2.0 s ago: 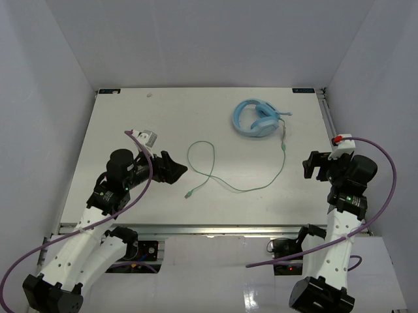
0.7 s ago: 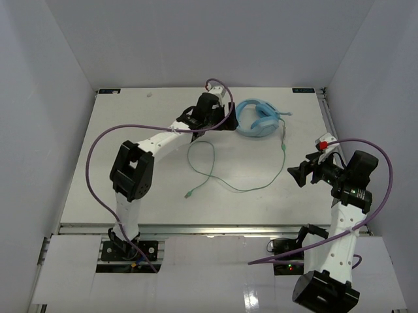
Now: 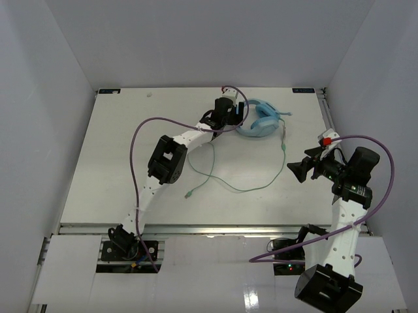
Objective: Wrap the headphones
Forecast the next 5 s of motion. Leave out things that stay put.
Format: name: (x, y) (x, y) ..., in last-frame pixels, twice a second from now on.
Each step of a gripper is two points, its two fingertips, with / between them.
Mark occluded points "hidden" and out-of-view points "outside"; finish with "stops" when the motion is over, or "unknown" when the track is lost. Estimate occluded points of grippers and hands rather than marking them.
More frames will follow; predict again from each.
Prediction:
light blue headphones: (257, 119) (256, 121) (239, 143) (233, 150) (235, 149) (234, 149) (234, 149) (232, 148) (224, 130) (221, 121) (218, 115)
green headphone cable: (232, 171) (232, 173) (229, 186) (223, 189) (222, 190) (221, 190) (221, 190) (221, 187) (221, 174) (220, 169) (219, 165)
robot's left gripper: (227, 114)/(242, 117) (232, 117)/(238, 118) (215, 136)/(218, 137) (206, 142)/(217, 144) (215, 136)/(225, 141) (217, 133)/(226, 140) (220, 135)/(223, 138) (215, 138)/(217, 139) (202, 121)/(205, 121) (192, 120)/(195, 119) (190, 116)/(193, 115)
robot's right gripper: (287, 163)/(304, 151) (287, 164)/(303, 152) (286, 166)/(302, 154) (286, 166)/(302, 154) (286, 166)/(302, 154) (286, 166)/(303, 155) (286, 166)/(303, 155) (286, 168)/(302, 156) (278, 171)/(290, 158) (251, 149)/(262, 136) (243, 149)/(252, 135)

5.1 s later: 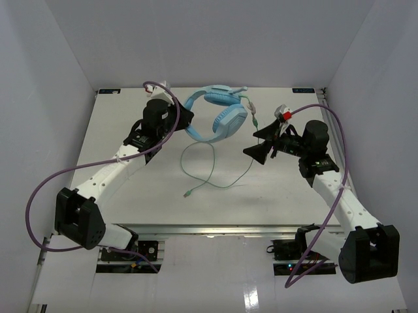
light blue headphones: (217, 113) (215, 104) (212, 105) (212, 105) (213, 87) (210, 70) (203, 58) (198, 54) (193, 50) (193, 63) (198, 94)
green headphone cable: (219, 164) (218, 159) (218, 162) (217, 162) (216, 153) (215, 147) (214, 144) (214, 143) (216, 143) (223, 149) (237, 160)
robot's left gripper: (190, 115)/(193, 114) (187, 103)/(190, 102) (180, 104)/(184, 104) (181, 104)/(185, 103) (185, 91)/(187, 89) (182, 73)/(184, 71) (176, 66)/(178, 64) (176, 66)/(179, 64) (169, 62)/(171, 59) (166, 66)/(168, 64) (166, 94)/(169, 93)
robot's right gripper: (243, 149)/(252, 134) (241, 158)/(246, 139) (248, 155)/(254, 130) (235, 151)/(243, 132) (228, 158)/(232, 138) (223, 162)/(223, 146) (216, 179)/(212, 166) (208, 165)/(206, 155) (213, 168)/(212, 164) (217, 140)/(217, 138) (269, 127)/(269, 126)

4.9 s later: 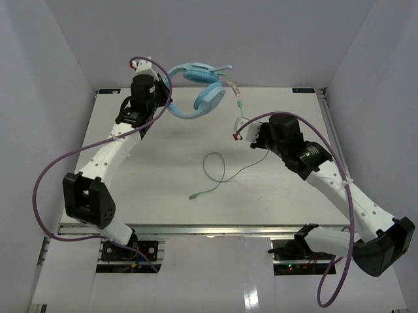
light blue headphones: (197, 90) (204, 117) (219, 132) (219, 151) (220, 150) (223, 148) (226, 143) (229, 110) (230, 82) (229, 62) (225, 52)
green headphone cable: (234, 160) (252, 164) (254, 164) (255, 166) (254, 162) (251, 155) (248, 149) (240, 138) (237, 136) (233, 133) (231, 131)
robot's left gripper: (166, 91)/(170, 90) (178, 111)/(181, 111) (198, 121)/(201, 122) (201, 133)/(203, 134) (208, 127)/(210, 129) (213, 128)/(215, 130) (213, 121)/(215, 123) (209, 88)/(212, 89) (204, 72)/(207, 72) (198, 58)/(202, 57) (194, 49)/(197, 48)
robot's right gripper: (263, 130)/(263, 129) (283, 110)/(284, 110) (261, 117)/(261, 117) (262, 117)/(262, 116) (253, 116)/(253, 115) (243, 110)/(244, 109) (237, 116)/(238, 115) (226, 129)/(227, 128) (216, 140)/(215, 139) (215, 150)/(213, 148) (215, 154)/(213, 149)

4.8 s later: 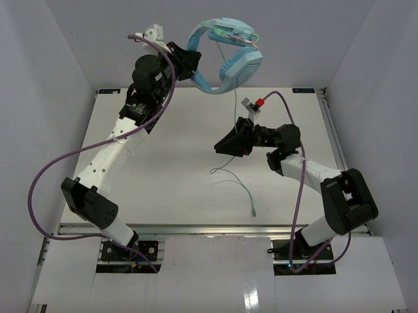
light blue headphones: (227, 55) (223, 47) (221, 49) (221, 51) (221, 57) (220, 67) (211, 87) (206, 102) (204, 113) (202, 125) (202, 138)
green headphone cable: (233, 132) (226, 129) (220, 130) (214, 129) (214, 125) (213, 122) (211, 128) (214, 131) (216, 132) (217, 135) (224, 139)
robot's left gripper: (196, 54)/(199, 52) (191, 48)/(194, 47) (189, 53)/(193, 51) (188, 54)/(192, 53) (188, 58)/(191, 56) (184, 66)/(188, 65) (177, 84)/(180, 84) (174, 101)/(178, 101) (172, 103)/(176, 104) (177, 110)/(181, 111) (183, 117)/(186, 119)
robot's right gripper: (215, 150)/(214, 147) (212, 159)/(210, 154) (203, 165)/(200, 161) (195, 171)/(192, 166) (201, 174)/(197, 170) (205, 172)/(202, 168) (213, 159)/(210, 156) (219, 138)/(218, 136) (225, 121)/(224, 120) (227, 125)/(226, 123) (234, 121)/(233, 120)

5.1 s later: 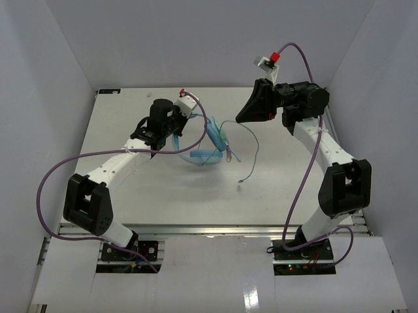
light blue headphones: (202, 141) (203, 149) (207, 140) (206, 138) (203, 132) (203, 112) (202, 80) (201, 58) (199, 49) (201, 59) (197, 69)
green headphone cable: (225, 140) (244, 183) (242, 181) (235, 184) (232, 180) (229, 170) (214, 147) (202, 139) (198, 134) (199, 130) (198, 127)
robot's left gripper: (183, 118)/(186, 120) (185, 125)/(188, 127) (185, 117)/(189, 120) (180, 115)/(183, 117) (178, 111)/(181, 113) (176, 99)/(180, 100) (174, 70)/(177, 69) (173, 54)/(175, 53) (168, 48)/(171, 46) (164, 57)/(168, 56) (159, 66)/(163, 65)
robot's right gripper: (237, 119)/(236, 118) (245, 108)/(244, 107) (247, 104)/(245, 102) (241, 85)/(241, 68) (226, 135)/(232, 119) (216, 142)/(219, 133) (208, 174)/(204, 163) (189, 173)/(185, 166) (178, 189)/(176, 186) (178, 182)/(177, 180) (184, 163)/(184, 163)

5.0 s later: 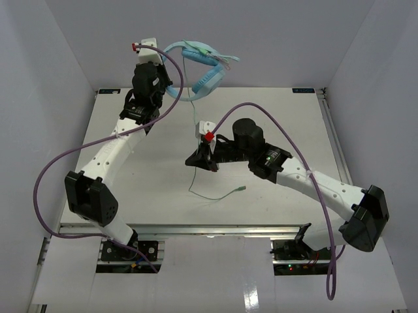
light blue headphones: (197, 69) (201, 105) (203, 124) (205, 134) (206, 138) (205, 143) (205, 150) (206, 152) (208, 150) (211, 134) (214, 109)
green headphone cable: (198, 127) (213, 131) (210, 128) (212, 131) (216, 131) (217, 129) (219, 131) (221, 129) (222, 128) (219, 124) (214, 110)
robot's left gripper: (159, 66)/(163, 65) (172, 97)/(176, 97) (178, 116)/(182, 116) (181, 124)/(184, 125) (183, 124)/(186, 126) (185, 129)/(187, 130) (185, 131)/(188, 133) (188, 131)/(191, 133) (192, 125)/(194, 127) (194, 116)/(196, 118) (196, 84)/(199, 86)
robot's right gripper: (184, 163)/(184, 163) (210, 132)/(210, 132) (222, 104)/(222, 104) (228, 91)/(228, 90) (237, 81)/(238, 79) (236, 63)/(238, 61) (241, 58)/(243, 55) (243, 63)/(244, 61) (234, 88)/(235, 87) (231, 103)/(231, 102) (215, 118)/(215, 118)

